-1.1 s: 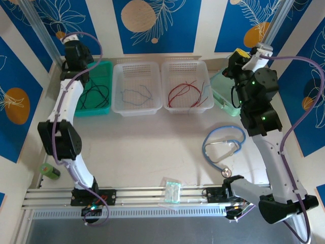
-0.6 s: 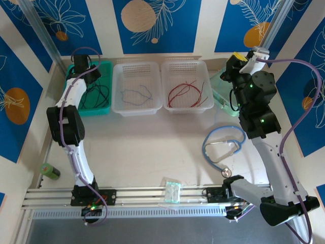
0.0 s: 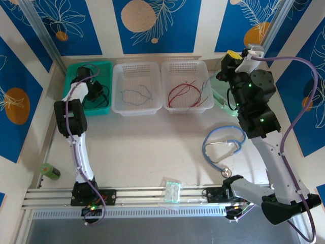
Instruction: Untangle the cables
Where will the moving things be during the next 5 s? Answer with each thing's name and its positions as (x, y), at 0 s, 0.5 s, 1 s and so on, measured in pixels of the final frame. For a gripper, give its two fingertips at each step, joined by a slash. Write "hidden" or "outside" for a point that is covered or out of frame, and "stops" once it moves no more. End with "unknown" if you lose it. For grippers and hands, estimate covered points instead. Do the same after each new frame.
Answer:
thin blue cable: (206, 84) (208, 93) (175, 70) (138, 71) (134, 93) (135, 96) stops
robot's left gripper: (101, 94)/(101, 94) (91, 89)/(99, 81) (93, 86)/(103, 78) (114, 110)/(125, 103) (108, 118)/(119, 111) (108, 119)/(120, 112) (104, 120)/(119, 113) (96, 113)/(115, 110) (98, 117)/(117, 118) (96, 118)/(114, 120) (93, 114)/(111, 114)
robot's right gripper: (229, 53)/(229, 53) (217, 51)/(217, 51) (190, 22)/(190, 22) (135, 32)/(135, 32) (133, 83)/(133, 83) (137, 95)/(144, 94) (136, 78)/(153, 71) (193, 98)/(212, 95) (217, 120)/(234, 123) (213, 116)/(229, 119) (208, 110)/(225, 110)

